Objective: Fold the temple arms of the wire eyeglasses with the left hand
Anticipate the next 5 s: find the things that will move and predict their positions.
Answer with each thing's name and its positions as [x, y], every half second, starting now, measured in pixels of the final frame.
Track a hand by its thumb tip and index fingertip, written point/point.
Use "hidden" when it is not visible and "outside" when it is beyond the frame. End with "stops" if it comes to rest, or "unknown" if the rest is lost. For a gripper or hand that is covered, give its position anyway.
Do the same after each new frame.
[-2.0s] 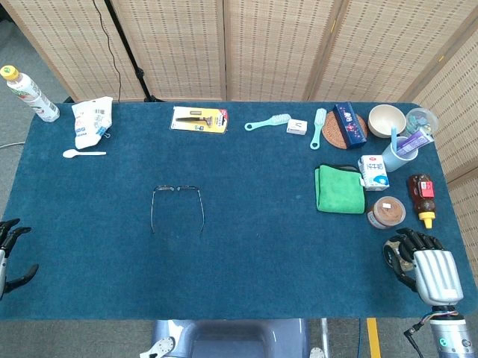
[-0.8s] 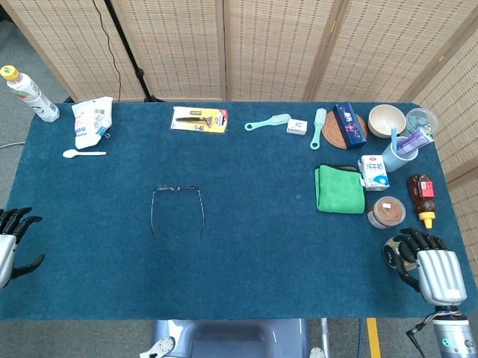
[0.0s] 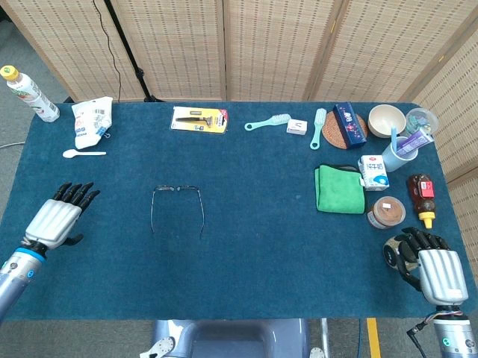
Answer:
wire eyeglasses: [178, 205] [178, 205] [178, 205] [178, 205] [178, 205] [179, 206] [175, 210] [167, 215] [165, 218] [171, 220] [180, 220]
left robot hand: [82, 236]/[99, 192] [108, 216]/[127, 177] [124, 212]/[145, 176] [136, 212]/[159, 178] [148, 212]/[172, 180] [155, 210]/[177, 183] [157, 210]/[176, 188] [157, 211]/[173, 191] [161, 211]/[175, 192] [169, 208]/[182, 190] [176, 213]/[193, 190]
right robot hand: [392, 248]/[394, 239] [396, 248]/[397, 238] [400, 248]/[401, 237] [403, 249]/[403, 237] [409, 253]/[413, 234] [415, 258]/[418, 235] [416, 259]/[416, 238] [415, 259]/[415, 239] [417, 261]/[418, 241] [421, 263]/[421, 243] [422, 263]/[422, 243]

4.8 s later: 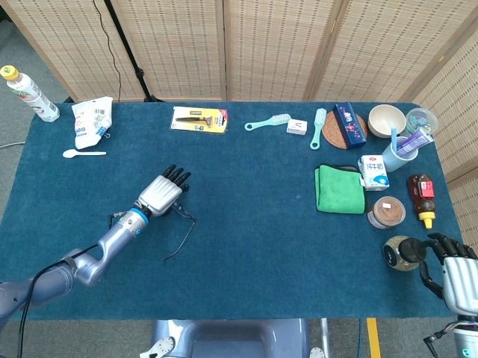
left robot hand: [174, 207]/[189, 186] [178, 223]/[199, 194] [183, 241]/[206, 206] [185, 252]/[205, 217] [184, 252]/[202, 216] [183, 248]/[199, 210] [185, 245]/[198, 205] [187, 242]/[200, 202] [187, 241]/[199, 200] [186, 239]/[195, 200] [184, 237]/[188, 207]

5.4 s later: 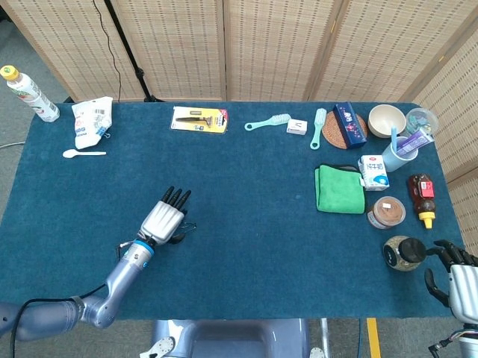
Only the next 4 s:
left robot hand: [184, 235]/[187, 211] [184, 236]/[188, 211] [184, 238]/[187, 214] [181, 237]/[184, 216] [178, 232]/[183, 216] [177, 231]/[188, 206] [160, 229]/[171, 196] [118, 238]/[121, 200] [70, 249]/[64, 208]
right robot hand: [428, 269]/[426, 251] [430, 270]/[428, 253] [430, 271]/[428, 254] [431, 272]/[429, 255] [432, 272]/[430, 255] [432, 272]/[430, 255] [429, 267]/[427, 250] [419, 262]/[416, 243] [408, 256]/[404, 236]

